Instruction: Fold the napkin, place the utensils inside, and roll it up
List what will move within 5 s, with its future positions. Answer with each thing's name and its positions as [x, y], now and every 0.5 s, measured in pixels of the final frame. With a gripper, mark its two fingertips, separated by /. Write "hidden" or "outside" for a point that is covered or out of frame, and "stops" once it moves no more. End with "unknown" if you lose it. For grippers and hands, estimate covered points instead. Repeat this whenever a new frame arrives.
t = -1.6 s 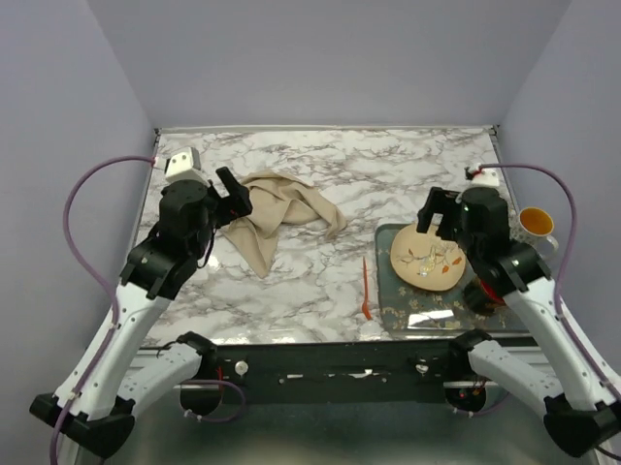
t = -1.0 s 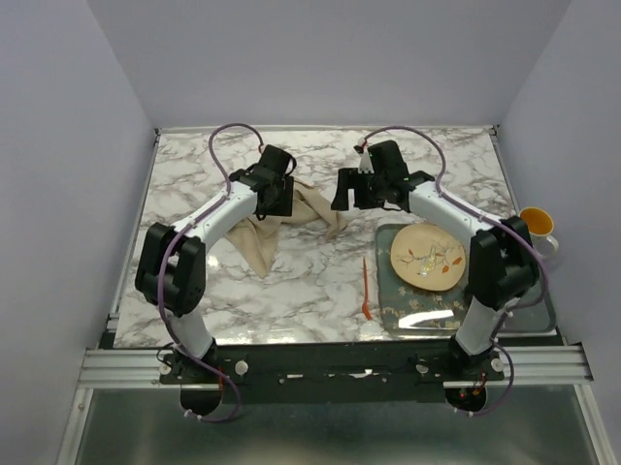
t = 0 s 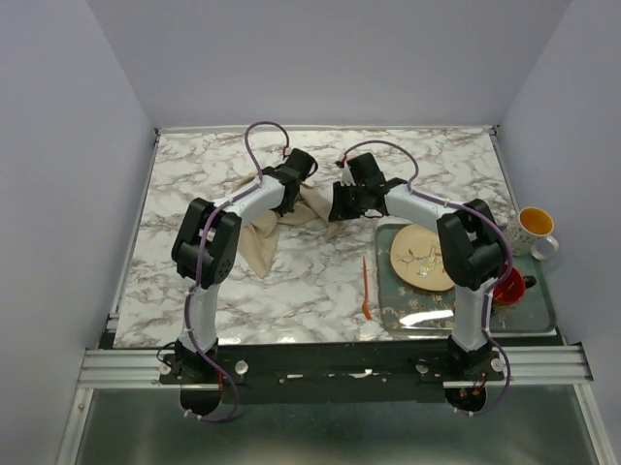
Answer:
beige cloth napkin: [274, 213] [270, 227] [267, 240] [264, 254] [278, 238] [268, 213] [268, 213] [269, 227] [279, 254] stops
robot's left gripper: [273, 209]/[273, 209] [200, 152]/[200, 152] [116, 119]/[116, 119] [173, 114]/[173, 114] [206, 169]/[232, 172] [205, 160]/[222, 154] [233, 227]/[245, 220] [220, 266]/[238, 248] [215, 232]/[233, 213] [256, 217]/[273, 205] [261, 243]/[279, 233]
robot's right gripper: [330, 219]/[332, 219] [363, 151]/[363, 151] [410, 158]/[410, 158] [374, 171]/[374, 171] [339, 148]/[351, 152] [328, 167]/[338, 168] [304, 202]/[312, 202] [314, 239]/[328, 236] [306, 244]/[329, 237] [338, 220]/[358, 219] [340, 218]/[355, 221]

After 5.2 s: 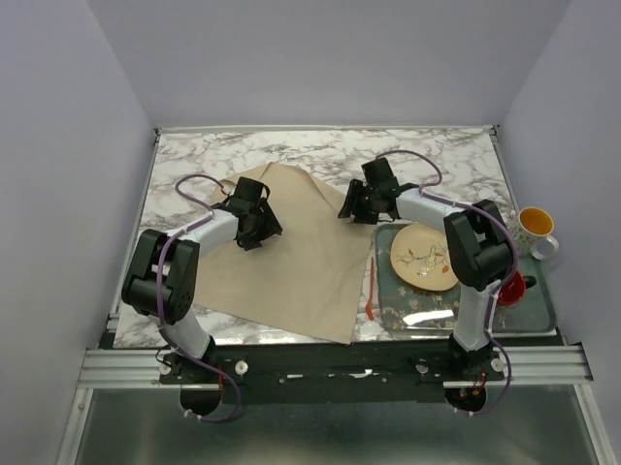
robot's left gripper: [261, 244]/[279, 233] [261, 244]/[279, 233] [261, 244]/[279, 233] [240, 188]/[252, 179] [228, 189]/[237, 182] [230, 187]/[238, 178] [236, 180]/[238, 177] [209, 149]/[218, 125] [257, 200]/[276, 193] [333, 302]/[344, 308] [347, 322]/[355, 328]
robot's right gripper: [339, 216]/[354, 220] [348, 217]/[355, 219] [364, 169]/[374, 174] [329, 198]/[344, 200] [315, 233]/[328, 232] [314, 237]/[326, 236] [317, 241]/[324, 241] [319, 244]/[329, 243] [346, 226]/[364, 225] [398, 209]/[417, 213] [402, 218]/[420, 221]

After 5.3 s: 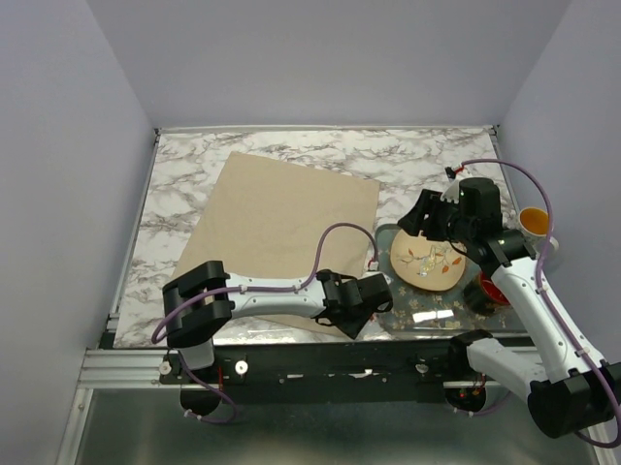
beige cloth napkin: [279, 244] [279, 244] [279, 244] [279, 244] [281, 241] [275, 229] [268, 220] [265, 214] [263, 209] stops
robot's left gripper: [345, 326]/[354, 333] [341, 329]/[350, 337] [344, 331]/[346, 333] [346, 326]/[346, 326] [345, 317]/[345, 317] [302, 226]/[302, 226] [257, 192]/[257, 192] [251, 174]/[251, 174] [240, 164]/[240, 164] [241, 156]/[241, 156] [237, 153]/[237, 153]
robot's right gripper: [400, 221]/[419, 224] [400, 222]/[419, 225] [401, 222]/[419, 225] [400, 228]/[419, 231] [402, 225]/[421, 227] [394, 222]/[411, 223] [388, 222]/[405, 224] [387, 224]/[404, 226] stops

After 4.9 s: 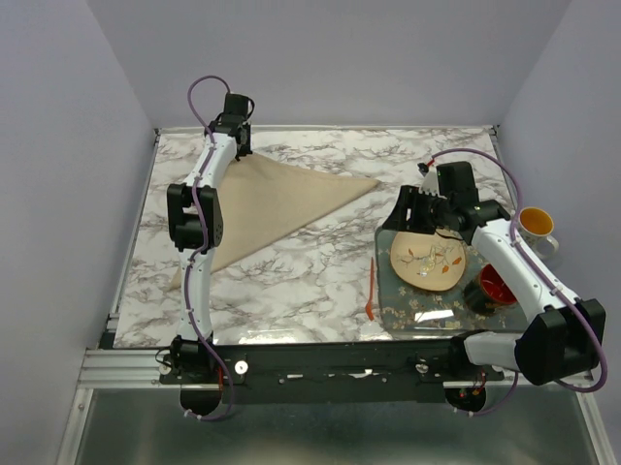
robot's left gripper: [236, 154]/[236, 154] [238, 157]/[238, 157] [237, 157]/[237, 157] [217, 154]/[244, 151] [217, 208]/[226, 204] [194, 246]/[195, 244] [186, 249]/[190, 245] [187, 248]/[194, 238] [189, 264]/[191, 259] [180, 267]/[184, 260] [177, 280]/[180, 273]
robot's right gripper: [385, 225]/[402, 228] [385, 226]/[402, 228] [385, 226]/[402, 228] [370, 212]/[386, 217] [351, 166]/[355, 168] [348, 173]/[351, 176] [360, 186]/[363, 189] [364, 184]/[368, 186] [350, 186]/[354, 189] [359, 188]/[364, 191] [316, 199]/[321, 202]

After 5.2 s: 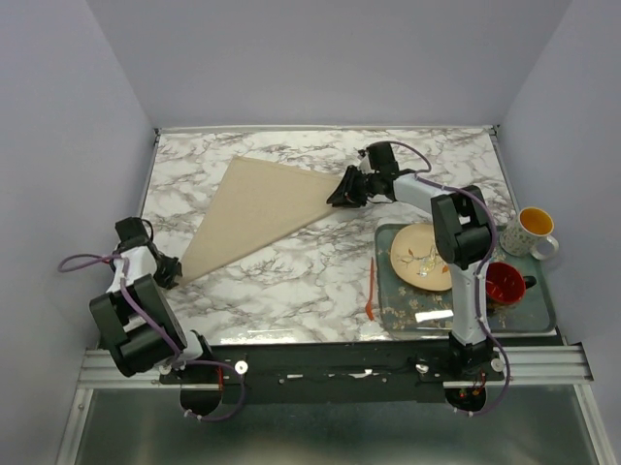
robot's left gripper: [176, 281]/[179, 275] [234, 239]/[239, 233] [244, 242]/[249, 236] [250, 244]/[257, 238] [243, 257]/[250, 250] [214, 275]/[219, 266] [203, 267]/[210, 258] [190, 281]/[195, 271] [180, 279]/[186, 266] [284, 231]/[307, 224] [368, 289]/[387, 297]
robot's right gripper: [327, 202]/[331, 205] [277, 217]/[282, 219] [291, 230]/[295, 233] [295, 209]/[300, 212] [323, 209]/[328, 212] [297, 217]/[301, 219] [336, 197]/[342, 202] [366, 182]/[371, 186] [368, 176]/[375, 184] [370, 165]/[388, 170] [408, 204]/[429, 210]

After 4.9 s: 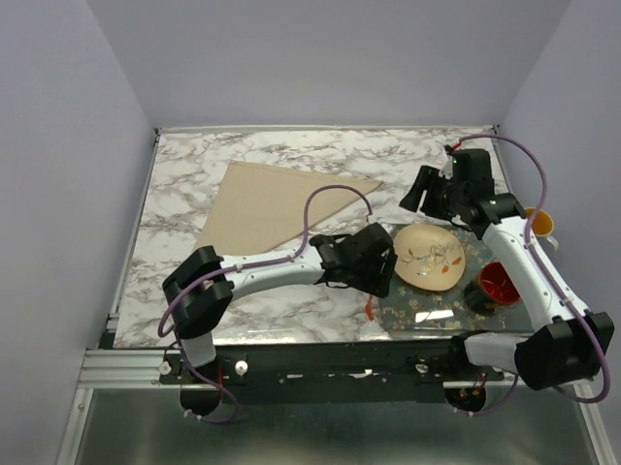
orange plastic fork: [371, 290] [371, 290] [365, 288] [340, 276] [323, 262] stops
robot's left gripper: [366, 284]/[386, 292] [365, 296]/[378, 302] [363, 299]/[373, 304] [332, 289]/[332, 289] [315, 275]/[315, 275] [317, 276]/[317, 276] [308, 271]/[313, 272] [330, 237]/[337, 241] [333, 247]/[339, 252] [330, 248]/[334, 251] [327, 251]/[329, 253]
robot's right gripper: [403, 203]/[423, 208] [410, 211]/[431, 216] [410, 213]/[431, 218] [388, 221]/[411, 224] [332, 241]/[340, 243] [316, 242]/[324, 249] [322, 240]/[322, 240] [330, 233]/[330, 233] [333, 240]/[333, 240] stops

